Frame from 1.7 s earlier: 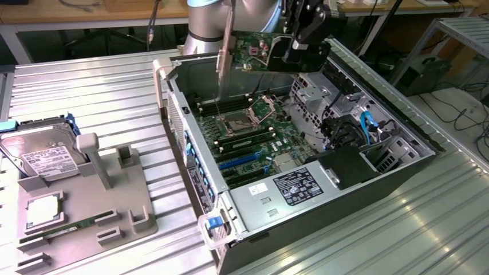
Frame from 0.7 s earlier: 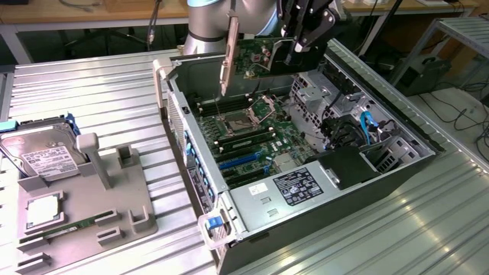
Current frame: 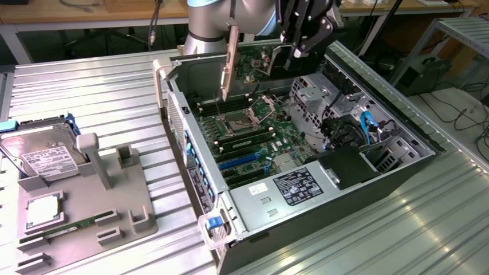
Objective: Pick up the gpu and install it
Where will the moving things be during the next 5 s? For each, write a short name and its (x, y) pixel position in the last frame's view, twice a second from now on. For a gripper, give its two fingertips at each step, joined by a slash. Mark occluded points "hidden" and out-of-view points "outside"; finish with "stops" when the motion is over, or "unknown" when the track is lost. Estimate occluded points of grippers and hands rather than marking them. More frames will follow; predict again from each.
green graphics card: (273, 60) (273, 63) (273, 65) (272, 67) (272, 70) (271, 72) (271, 74) (270, 76) (270, 79) (269, 82) (269, 84)
gripper: (285, 60)/(290, 67) (284, 62)/(290, 69) (284, 64)/(290, 71) (284, 66)/(289, 73) (283, 68)/(289, 75) (283, 70)/(289, 77) (283, 72)/(288, 78) (282, 73)/(288, 80) (281, 76)/(287, 82) (281, 78)/(286, 85) (280, 80)/(285, 87)

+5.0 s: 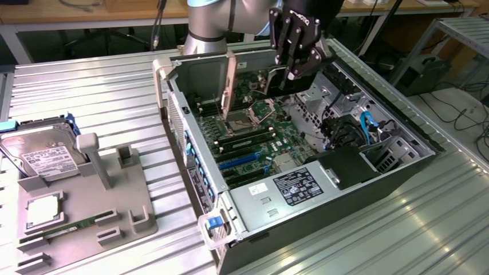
green graphics card: (269, 84) (268, 86) (268, 88) (267, 90) (266, 91) (265, 93) (265, 95) (264, 97) (264, 98) stops
gripper: (280, 80)/(285, 87) (279, 82)/(285, 89) (279, 84)/(284, 91) (278, 86)/(283, 92) (278, 87)/(283, 94) (277, 89)/(282, 96) (277, 91)/(282, 97) (276, 92)/(281, 98) (276, 93)/(281, 100) stops

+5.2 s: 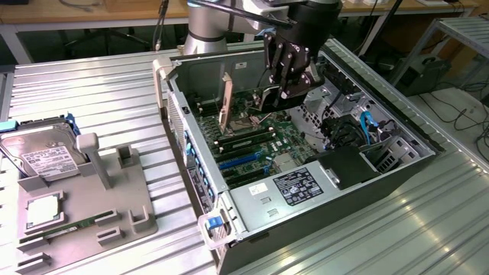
green graphics card: (262, 102) (262, 104) (261, 106) (261, 107) (259, 109) (259, 111) (258, 113) (257, 115) stops
gripper: (274, 97)/(279, 104) (274, 99)/(279, 106) (273, 101)/(278, 108) (272, 103)/(277, 109) (272, 104)/(277, 111) (271, 106)/(276, 113) (270, 108)/(275, 114) (270, 110)/(274, 117) stops

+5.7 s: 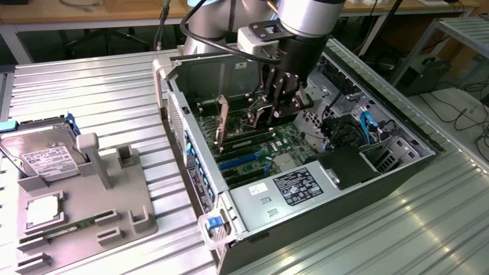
green graphics card: (255, 119) (253, 121) (251, 123) (248, 126) (246, 130) (244, 133) (244, 134) (244, 136) stops
gripper: (268, 115)/(273, 122) (267, 117)/(271, 123) (263, 120)/(267, 126) (259, 123)/(263, 129) (258, 127)/(262, 133) (256, 129)/(260, 136) (255, 131)/(259, 138) stops

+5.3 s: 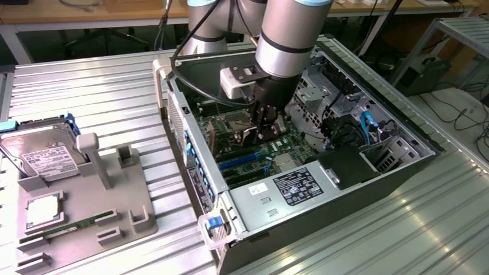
green graphics card: (242, 139) (242, 140) (241, 141) (241, 142) (241, 142) (240, 143) (240, 144) (239, 146) (238, 148) stops
gripper: (255, 135)/(258, 141) (255, 136)/(258, 142) (255, 137)/(259, 144) (254, 138)/(257, 145) (253, 139)/(257, 145) (253, 140)/(257, 146) (253, 141)/(256, 148) (251, 142)/(255, 149) (250, 144)/(254, 150) stops

